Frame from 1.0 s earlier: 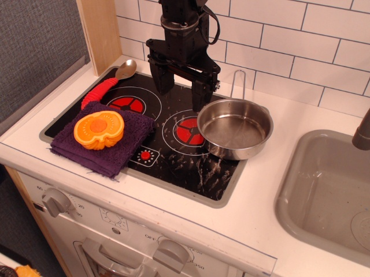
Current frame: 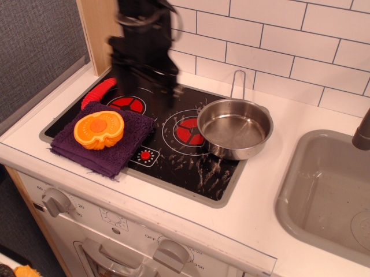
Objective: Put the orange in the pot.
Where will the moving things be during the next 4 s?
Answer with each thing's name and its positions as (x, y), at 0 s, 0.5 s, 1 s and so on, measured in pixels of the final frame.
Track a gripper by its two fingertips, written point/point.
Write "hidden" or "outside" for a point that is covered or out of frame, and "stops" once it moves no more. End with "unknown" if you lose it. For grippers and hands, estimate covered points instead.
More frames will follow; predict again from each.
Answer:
orange toy fruit half: (99, 130) (98, 131) (94, 132) (96, 124) (131, 95) (195, 102) (231, 125) (246, 133) (247, 133)
black robot gripper: (125, 94)/(162, 112) (87, 117)/(120, 138) (74, 137)/(107, 162) (84, 125)/(110, 146) (120, 91)/(149, 106) (183, 101)/(213, 118) (215, 118)/(245, 137) (196, 121)/(230, 144) (160, 125)/(197, 145)

